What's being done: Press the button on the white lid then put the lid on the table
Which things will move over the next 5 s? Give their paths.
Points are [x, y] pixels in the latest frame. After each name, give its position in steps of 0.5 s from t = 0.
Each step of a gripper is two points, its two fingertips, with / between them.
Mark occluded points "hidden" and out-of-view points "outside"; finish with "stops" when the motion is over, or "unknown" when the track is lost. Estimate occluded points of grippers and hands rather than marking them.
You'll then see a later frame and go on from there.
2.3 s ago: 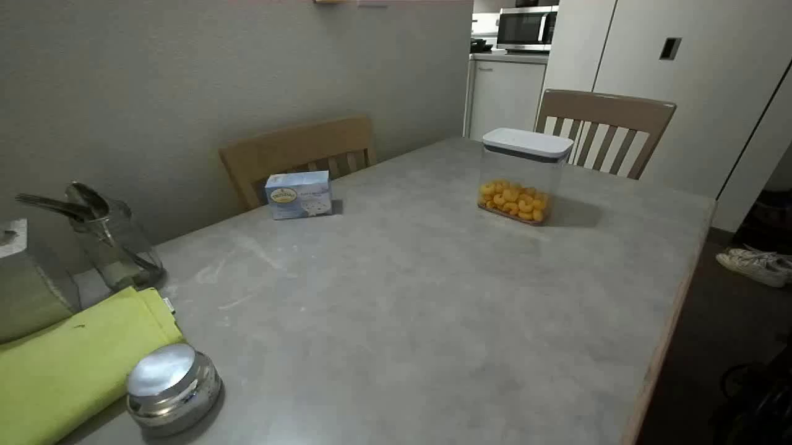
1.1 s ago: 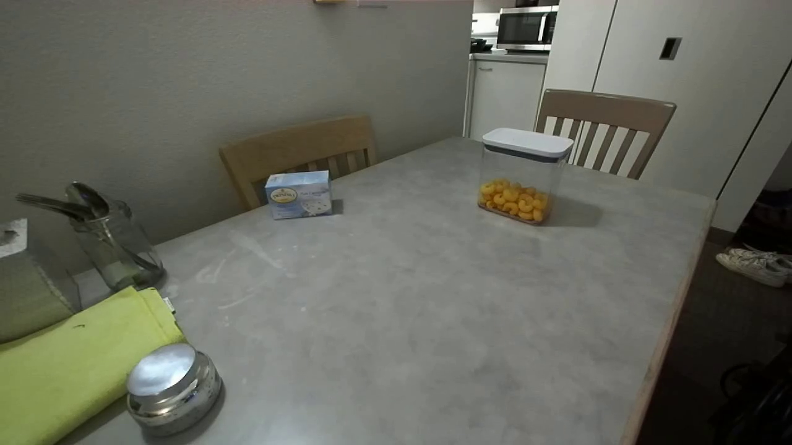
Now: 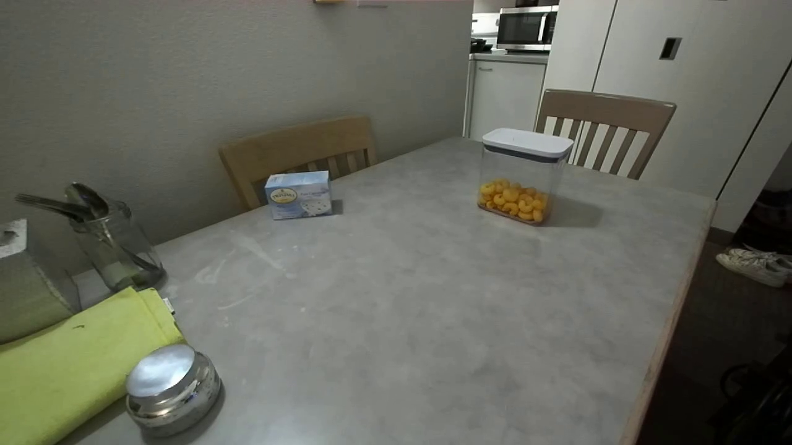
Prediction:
gripper: outside [698, 1]/outside [628, 21]/[622, 26] [582, 28]/[574, 32] [587, 35]/[577, 41] [576, 65]/[565, 73] [543, 89]/[538, 94] [533, 113]/[532, 113] [525, 127]/[525, 127] [520, 137]/[520, 137] [528, 137]/[528, 137]

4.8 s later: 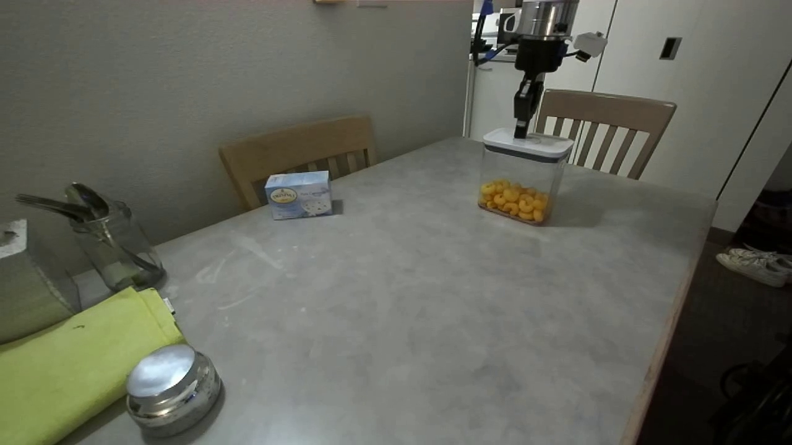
white push-button lid: [527, 145] [547, 143] [546, 143] [546, 143] [546, 143] [551, 146] [560, 150] stops
clear container of orange snacks: [521, 182] [539, 180] [538, 180] [538, 180] [538, 180] [543, 183] [552, 188] stops
gripper: [521, 137]/[521, 137] [540, 137]/[540, 137] [535, 133]/[535, 133] [541, 121]/[541, 121] [549, 132]/[549, 132] [553, 141]/[553, 141] [576, 149]/[576, 149] [571, 146]/[571, 146] [552, 140]/[552, 140] stops

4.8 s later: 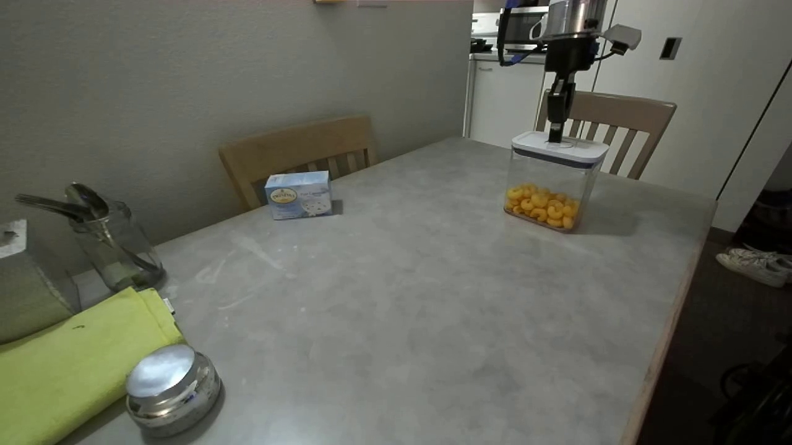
gripper: [555, 142]/[555, 142] [551, 139]/[551, 139] [552, 132]/[552, 132] [558, 136]/[558, 136] [560, 143]/[560, 143] [561, 146]/[561, 146] [565, 146]/[565, 146] [551, 121]/[549, 123] [558, 107]/[552, 113] [565, 121]/[558, 129] [564, 139]/[557, 147]

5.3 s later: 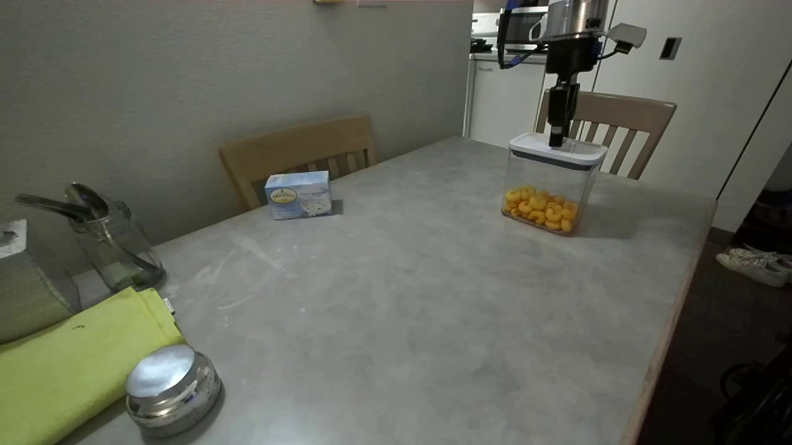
white push-button lid: [557, 150] [553, 146] [540, 116] [513, 120] [496, 153] [479, 188] [467, 216] [467, 222] stops
gripper: [561, 141]/[556, 146] [558, 138]/[553, 143] [543, 105]/[539, 110] [518, 106]/[513, 111] [481, 146]/[474, 153] [472, 188]/[465, 198] [471, 205]/[465, 216] [472, 199]/[464, 215] [474, 155]/[462, 170] [488, 100]/[473, 108] [496, 90]/[483, 94]

